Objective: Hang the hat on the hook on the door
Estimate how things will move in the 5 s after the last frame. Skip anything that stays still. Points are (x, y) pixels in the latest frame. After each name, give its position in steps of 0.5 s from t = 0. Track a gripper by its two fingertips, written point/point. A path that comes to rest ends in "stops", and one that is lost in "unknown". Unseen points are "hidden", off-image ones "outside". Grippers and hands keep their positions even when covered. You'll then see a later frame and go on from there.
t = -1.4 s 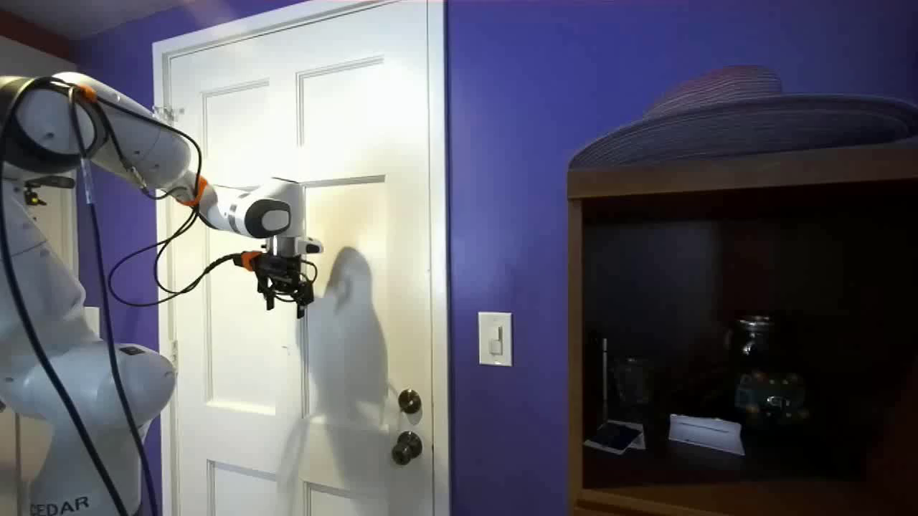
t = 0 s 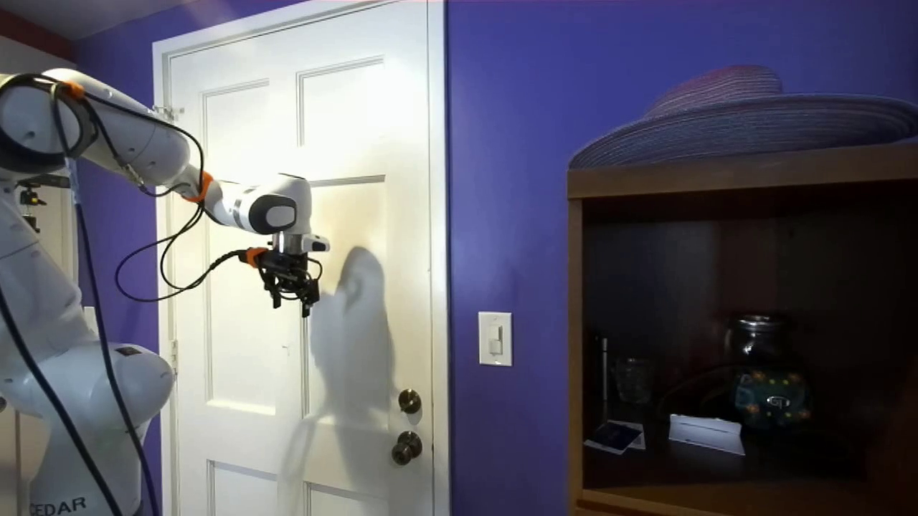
gripper: (305, 315)/(279, 307) (320, 306)/(300, 295) (338, 295)/(323, 285) (338, 296)/(322, 286) (377, 293)/(365, 287) (448, 268)/(440, 270) (500, 220)/(494, 230) (503, 218)/(497, 228) (531, 160)/(522, 178) (565, 93)/(549, 124) (599, 96)/(578, 126)

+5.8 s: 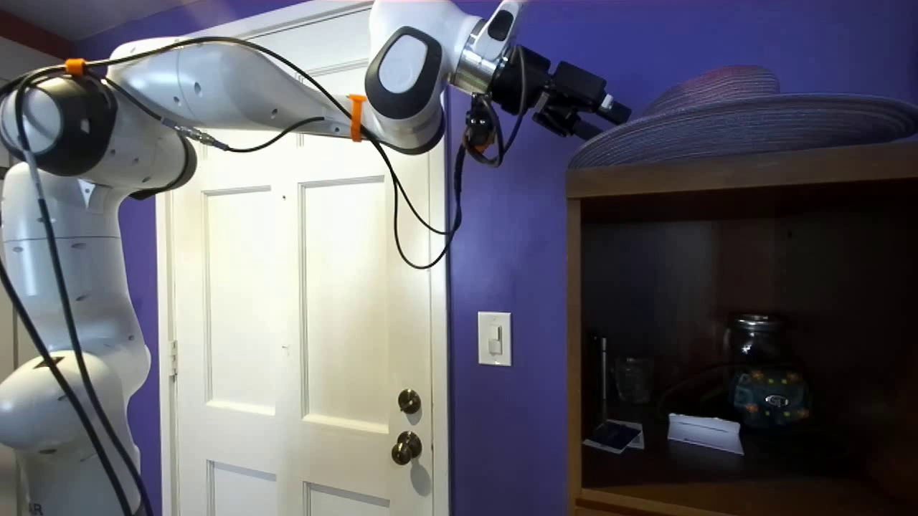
purple wide-brimmed hat: (740, 123) (746, 124) (752, 125) (758, 126) (765, 126) (764, 126) (765, 126) (770, 128) (774, 129) (770, 128) (763, 128)
gripper: (625, 117)/(601, 137) (655, 101)/(627, 124) (671, 108)/(640, 130) (674, 119)/(656, 132) (671, 124)/(662, 130) (678, 98)/(652, 118) (692, 117)/(657, 138) (695, 129)/(666, 145) (686, 143)/(676, 147) (663, 161)/(658, 163) (610, 177)/(589, 181)

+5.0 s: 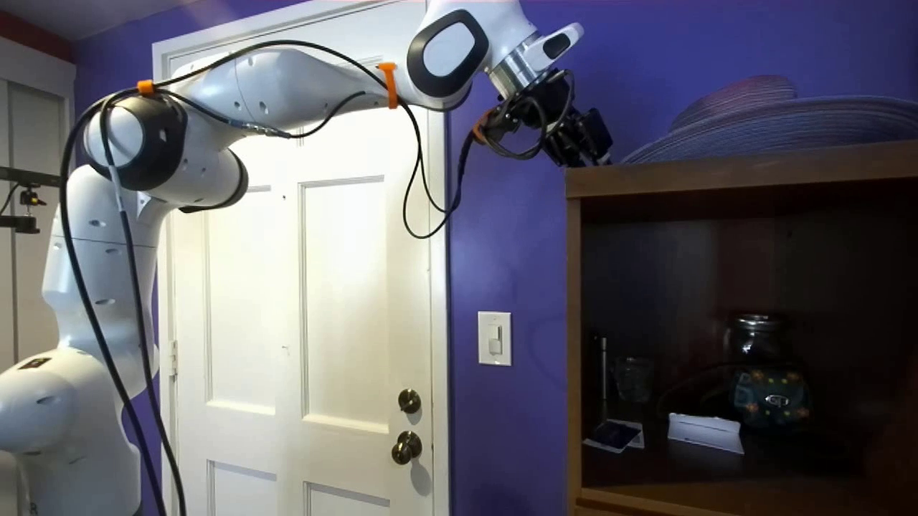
purple wide-brimmed hat: (763, 128) (752, 128) (752, 128) (751, 128) (745, 127) (738, 126) (731, 127) (724, 128) stops
gripper: (610, 177)/(589, 181) (594, 167)/(563, 173) (585, 173)/(553, 176) (608, 142)/(573, 153) (625, 154)/(587, 166) (623, 172)/(589, 178) (588, 187)/(558, 188) (577, 181)/(547, 182) (613, 120)/(578, 130) (669, 106)/(629, 122) (673, 129)/(635, 142)

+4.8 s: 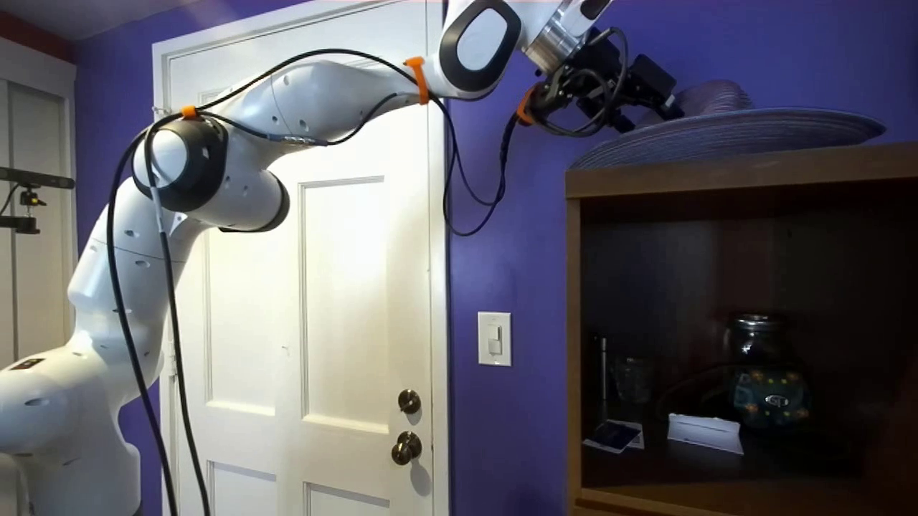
purple wide-brimmed hat: (721, 132) (710, 137) (687, 140) (605, 146) (538, 151) (532, 151) (508, 154) (451, 157) (402, 177) (377, 207) (364, 229)
gripper: (676, 120)/(636, 134) (666, 137)/(641, 145) (635, 144)/(631, 145) (566, 141)/(565, 141) (515, 140)/(514, 140) (509, 143)/(508, 142) (502, 140)/(502, 139) (437, 132)/(437, 131) (398, 146)/(399, 145) (379, 181)/(380, 180) (371, 208)/(372, 208)

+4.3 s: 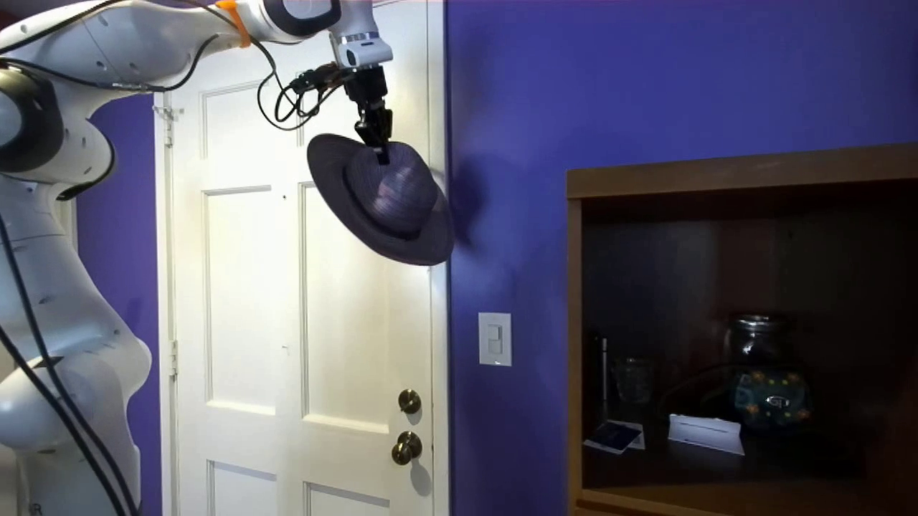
purple wide-brimmed hat: (383, 196) (370, 218) (357, 240) (343, 262) (319, 285) (314, 295) (311, 302) (304, 304) (291, 312) (292, 319) (295, 325)
gripper: (386, 164)/(386, 163) (373, 204)/(374, 203) (371, 208)/(372, 207) (352, 230)/(353, 229) (331, 255)/(332, 255) (325, 272)/(327, 272) (325, 271)/(327, 271) (317, 275)/(318, 274) (300, 284)/(302, 284) (298, 293)/(299, 293) (294, 300)/(296, 300)

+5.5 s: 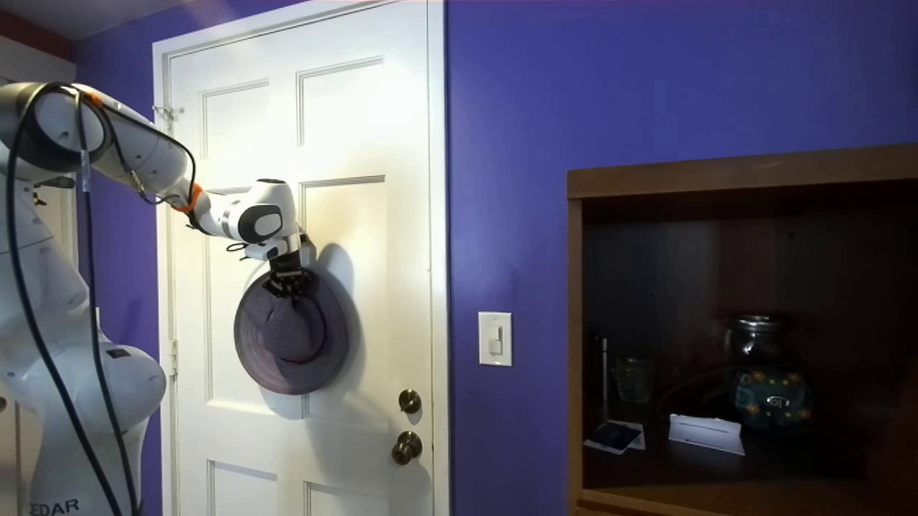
purple wide-brimmed hat: (291, 330) (291, 330) (291, 331) (291, 331) (287, 342) (272, 383) (278, 387) stops
gripper: (292, 306)/(293, 306) (291, 308)/(293, 307) (281, 308)/(299, 305) (266, 306)/(299, 304) (260, 306)/(294, 303) (258, 302)/(293, 298) (259, 302)/(293, 297) (258, 305)/(290, 298) (274, 292)/(297, 283) (291, 272)/(303, 262) (299, 252)/(300, 246)

